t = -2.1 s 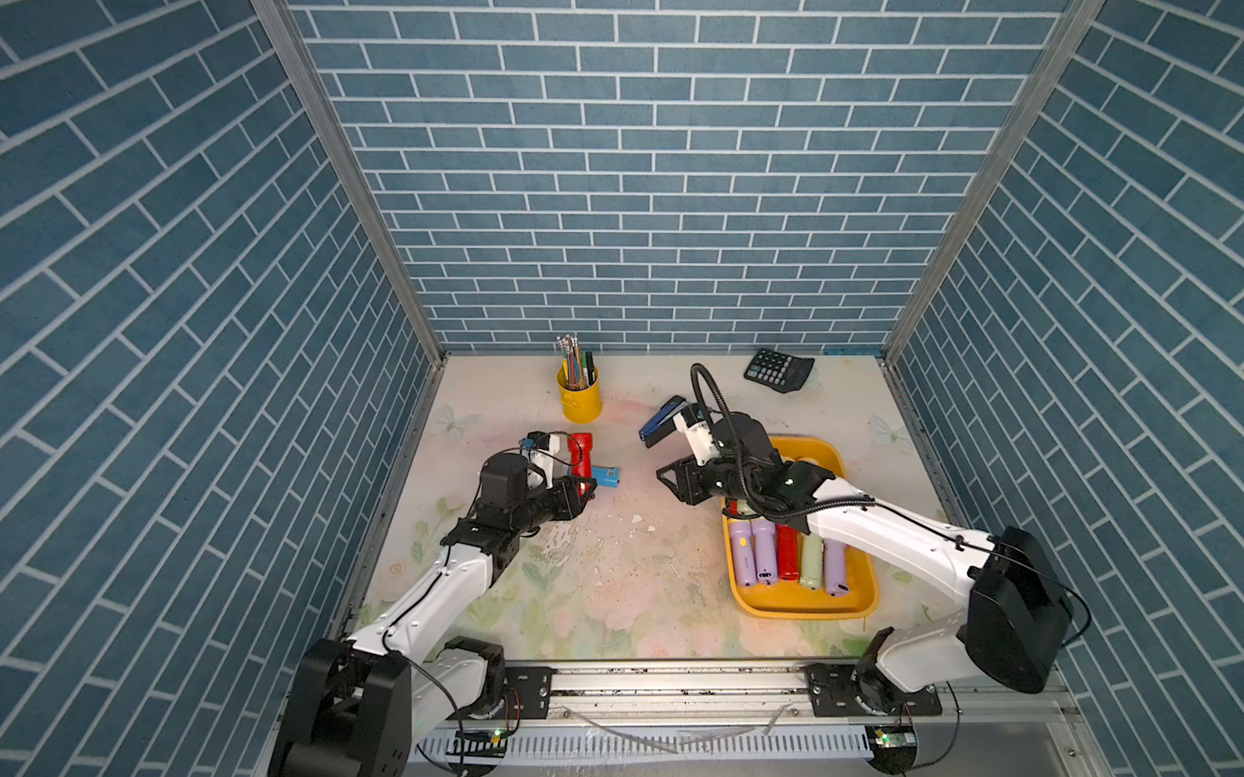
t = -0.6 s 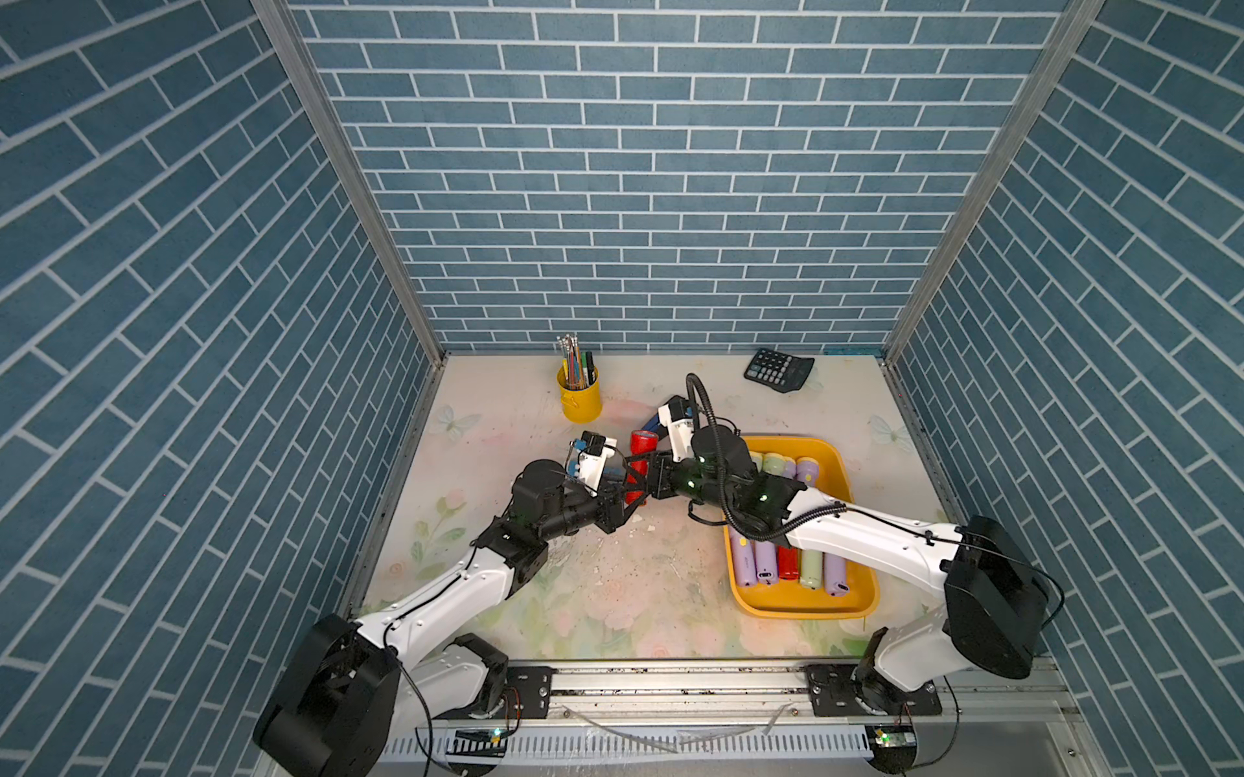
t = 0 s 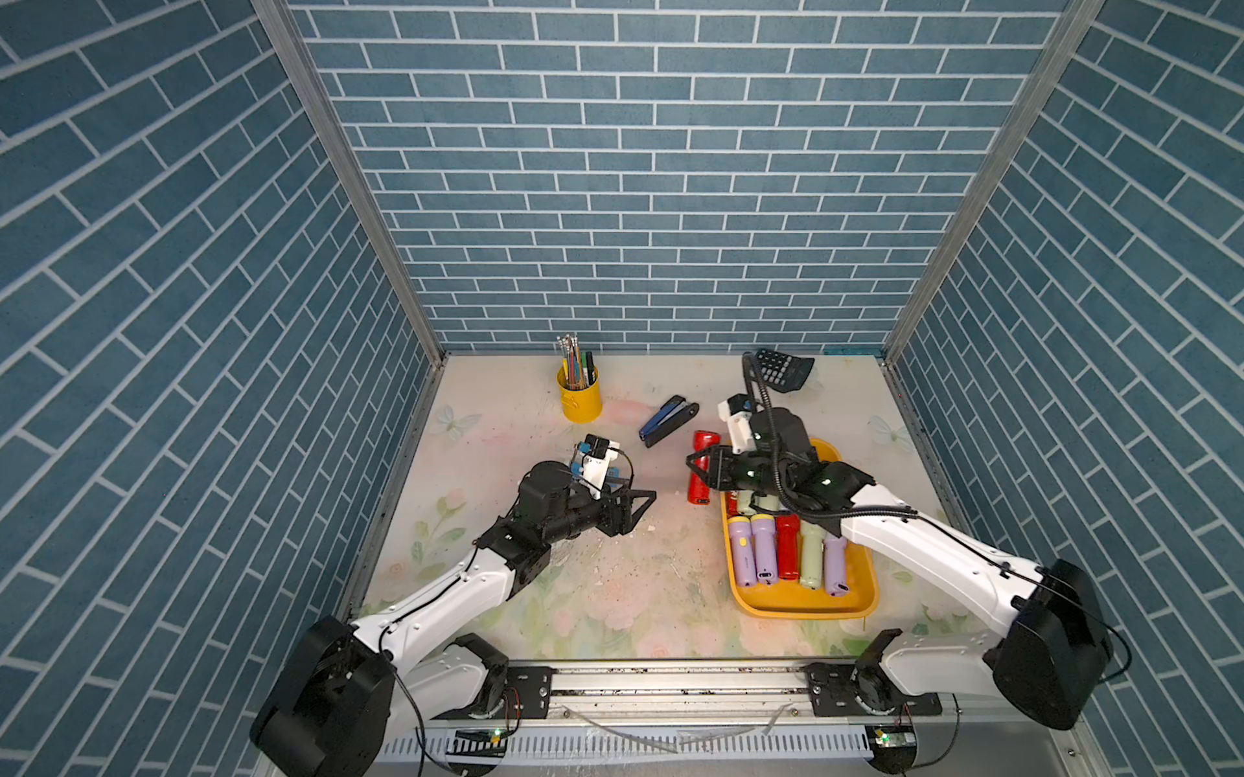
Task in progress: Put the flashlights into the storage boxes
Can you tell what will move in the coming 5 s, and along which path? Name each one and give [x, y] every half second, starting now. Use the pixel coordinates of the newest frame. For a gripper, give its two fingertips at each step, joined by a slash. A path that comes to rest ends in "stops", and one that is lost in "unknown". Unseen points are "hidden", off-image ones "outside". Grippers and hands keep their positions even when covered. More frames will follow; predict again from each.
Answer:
red flashlight: [702, 466] [787, 499] [792, 506] [795, 510] [802, 504] [819, 495] [824, 491] [828, 497] [828, 497] hidden [828, 497]
left gripper: [651, 505]/[655, 491] [661, 503]/[665, 491] [661, 503]/[665, 493] [661, 503]/[665, 493] [660, 503]/[664, 493] [656, 504]/[659, 494] [650, 505]/[653, 495] [638, 500]/[642, 488] [589, 493]/[592, 480] [559, 495]/[561, 483] [554, 495]/[556, 484]
right gripper: [692, 472]/[690, 456] [773, 495]/[777, 484] [778, 504]/[782, 490] [781, 510]/[785, 495] [790, 503]/[795, 490] [809, 490]/[816, 478] [814, 476]/[821, 467] [786, 474]/[787, 462] [699, 474]/[693, 462] [632, 477]/[622, 465] [606, 481]/[596, 469]

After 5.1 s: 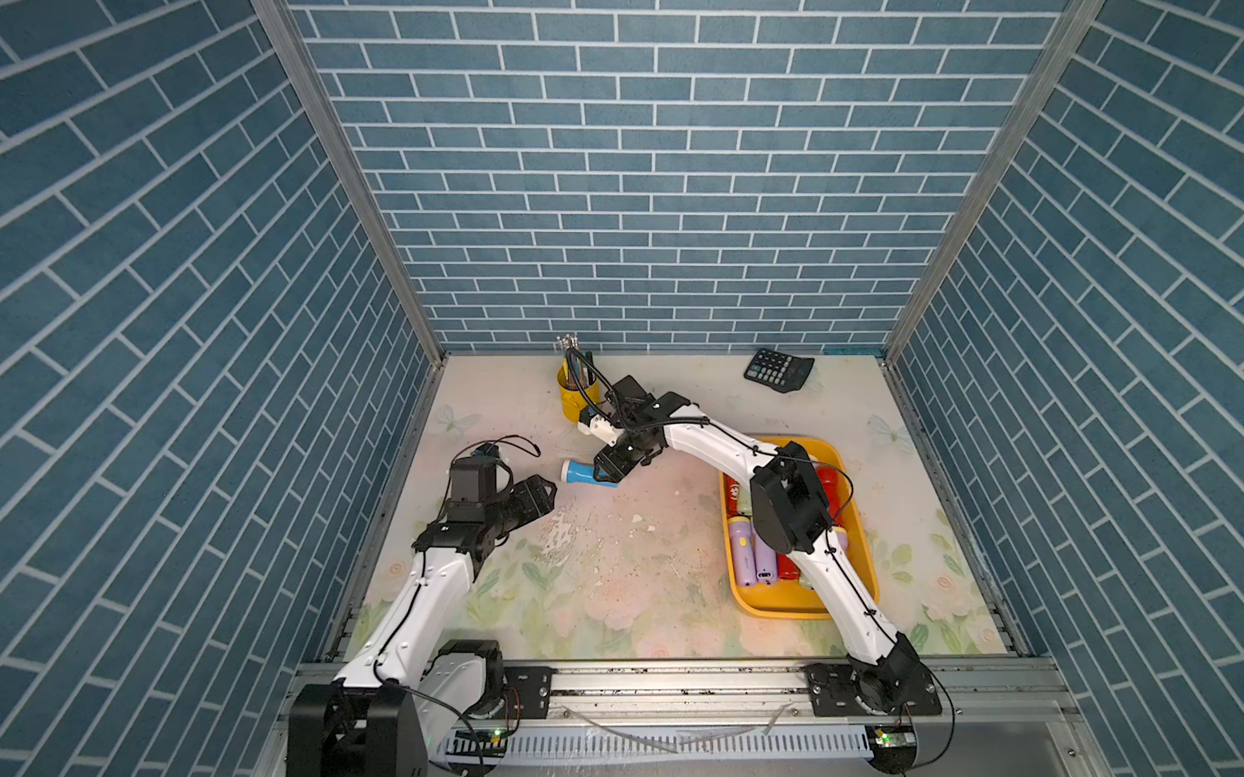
blue flashlight: [591, 474] [591, 471] [593, 468] [657, 475] [721, 483] [773, 512] [789, 541] [785, 572] stops
left gripper: [554, 495]/[556, 484] [553, 496]/[555, 486] [552, 497]/[554, 488] [602, 499]/[603, 488] [652, 501]/[653, 489] [703, 506]/[703, 495] [723, 507]/[721, 497] [724, 505]/[723, 496] [700, 498]/[701, 489] [673, 492]/[675, 481] [651, 488]/[653, 476]
right gripper: [603, 482]/[593, 470] [604, 483]/[596, 468] [606, 484]/[601, 466] [663, 494]/[659, 478] [720, 505]/[717, 489] [767, 535]/[765, 520] [783, 563]/[781, 547] [812, 527]/[810, 513] [838, 506]/[827, 485] [849, 498]/[830, 474] [838, 501]/[814, 478]

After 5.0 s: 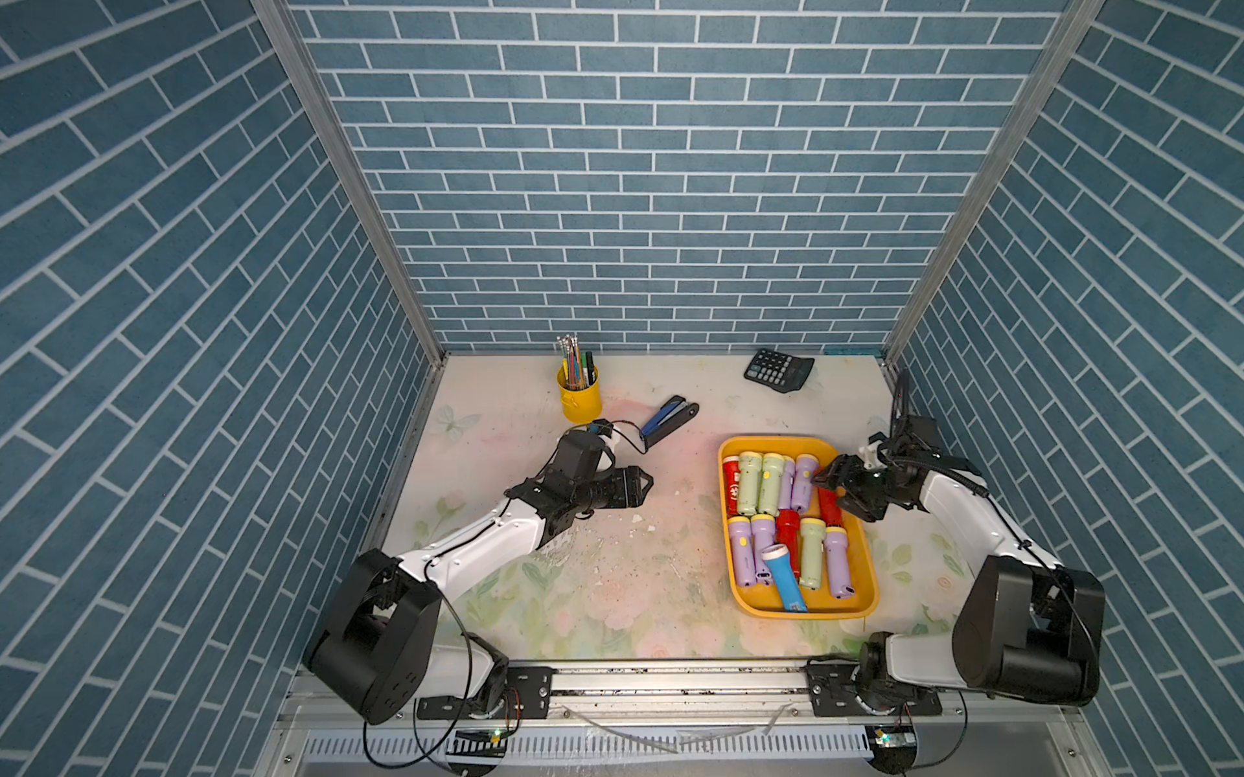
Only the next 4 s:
red flashlight: [828, 497] [818, 498] [770, 502] [731, 505] stops
blue flashlight: [783, 579] [773, 580] [725, 588] [686, 592] stops
yellow storage box: [795, 526] [784, 528] [733, 533] [696, 538] stops
left gripper: [651, 488]/[653, 476] [622, 488]/[626, 476] [587, 480]/[586, 464] [560, 482]/[550, 453] [545, 476]/[490, 472] [536, 468]/[465, 475] [532, 458]/[461, 466] stops
right gripper: [838, 501]/[814, 478] [841, 500]/[819, 481] [788, 500]/[766, 484] [760, 484]/[744, 468] [806, 477]/[808, 451] [822, 478]/[831, 450] [819, 486]/[825, 459] stops

